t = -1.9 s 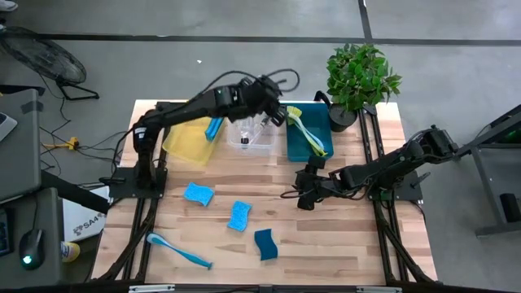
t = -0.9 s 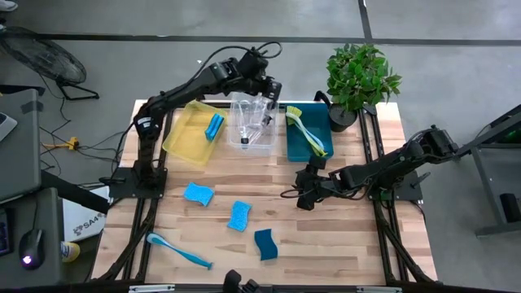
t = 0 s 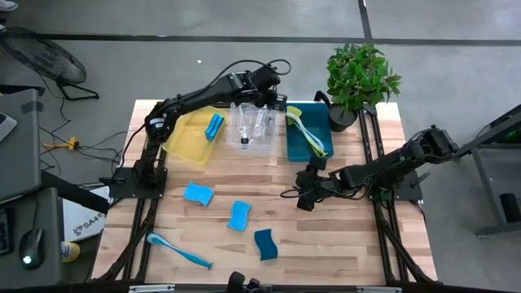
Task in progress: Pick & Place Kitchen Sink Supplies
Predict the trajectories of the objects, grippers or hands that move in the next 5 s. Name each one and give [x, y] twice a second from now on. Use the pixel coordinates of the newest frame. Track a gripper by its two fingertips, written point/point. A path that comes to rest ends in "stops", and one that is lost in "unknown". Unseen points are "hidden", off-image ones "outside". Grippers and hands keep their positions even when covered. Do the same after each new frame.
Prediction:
robot's left gripper: [264, 98]/[271, 100] [263, 99]/[272, 102] [254, 92]/[266, 97] [224, 100]/[234, 111] [228, 122]/[237, 136] [225, 154]/[231, 168] [221, 180]/[226, 192] [207, 180]/[217, 188] [204, 187]/[214, 194] [202, 193]/[212, 202] [204, 195]/[210, 200]

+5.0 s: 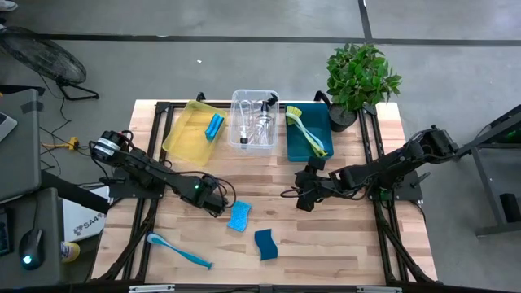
light blue sponge: hidden hidden hidden [210, 179] [214, 157] [201, 148] [187, 139] [189, 129] [192, 118] stops
robot's left gripper: [204, 195]/[210, 200] [206, 197]/[208, 199] [213, 196]/[213, 196] [224, 190]/[225, 190] [222, 166]/[222, 166] [214, 159]/[214, 159] [199, 142]/[199, 143] [199, 132]/[199, 132] [201, 121]/[202, 121] [206, 118]/[206, 118] [205, 117]/[205, 117]

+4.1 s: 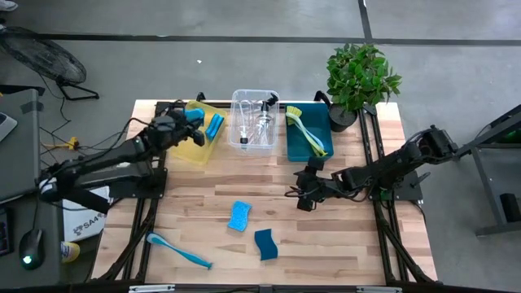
light blue sponge: [193, 116] [195, 118] [196, 120] [198, 124] stops
robot's left gripper: [202, 119]/[202, 119] [206, 116]/[206, 116] [204, 117]/[204, 117] [202, 116]/[202, 116] [203, 115]/[203, 115] [203, 117]/[206, 113] [208, 113]/[212, 111] [210, 117]/[213, 117] [211, 144]/[212, 148] [210, 178]/[209, 183] [201, 201]/[201, 206]

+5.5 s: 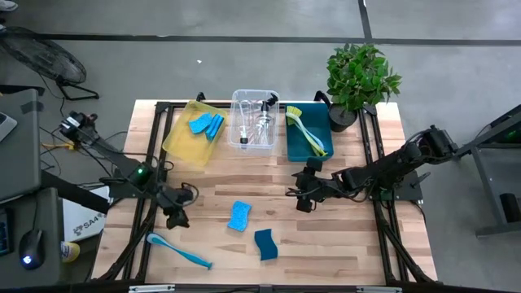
blue dish brush: [178, 251] [178, 251] [178, 251] [178, 251] [178, 251] [178, 251] [178, 251] [178, 251] [178, 251] [181, 247] [188, 241]
robot's left gripper: [189, 221]/[189, 226] [188, 236]/[188, 240] [185, 236]/[184, 240] [172, 239]/[171, 243] [175, 250]/[175, 250] [174, 250]/[174, 251] [177, 244]/[177, 244] [171, 238]/[169, 250] [172, 241]/[169, 253] [170, 240]/[168, 248] [178, 239]/[177, 242]

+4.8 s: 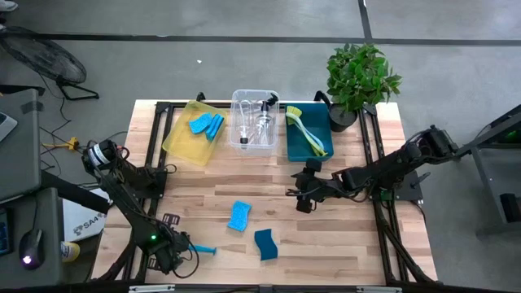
blue dish brush: [182, 245] [197, 235] [211, 225] [227, 208] [249, 198] [251, 197] [250, 196] [252, 189] stops
robot's left gripper: [170, 243]/[169, 246] [189, 232]/[189, 235] [206, 222]/[206, 225] [224, 200]/[226, 203] [244, 195]/[245, 197] [245, 197]/[245, 200] [239, 198]/[240, 201] [243, 191]/[244, 194] stops
robot's right gripper: [288, 189]/[291, 177] [287, 191]/[290, 179] [282, 203]/[282, 190] [273, 213]/[270, 199] [265, 207]/[264, 193] [266, 209]/[264, 196] [285, 192]/[284, 179] [280, 194]/[276, 181] [274, 186]/[270, 174] stops

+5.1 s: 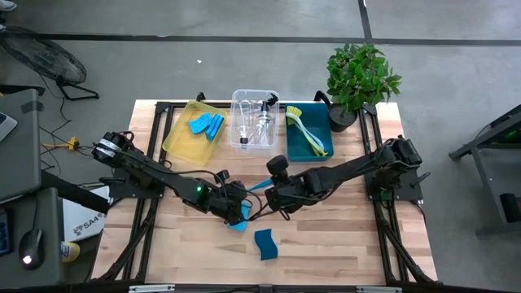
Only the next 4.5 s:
blue dish brush: [253, 188] [272, 178] [289, 181] [301, 168] [312, 150] [323, 133] [323, 127] [319, 125] [314, 126] [310, 127]
robot's right gripper: [274, 182]/[273, 178] [290, 176]/[289, 172] [303, 178]/[303, 174] [332, 180]/[333, 176] [349, 161]/[352, 158] [347, 148]/[351, 146] [335, 142]/[339, 139] [331, 140]/[334, 138] [326, 142]/[329, 140] [320, 143]/[324, 140]

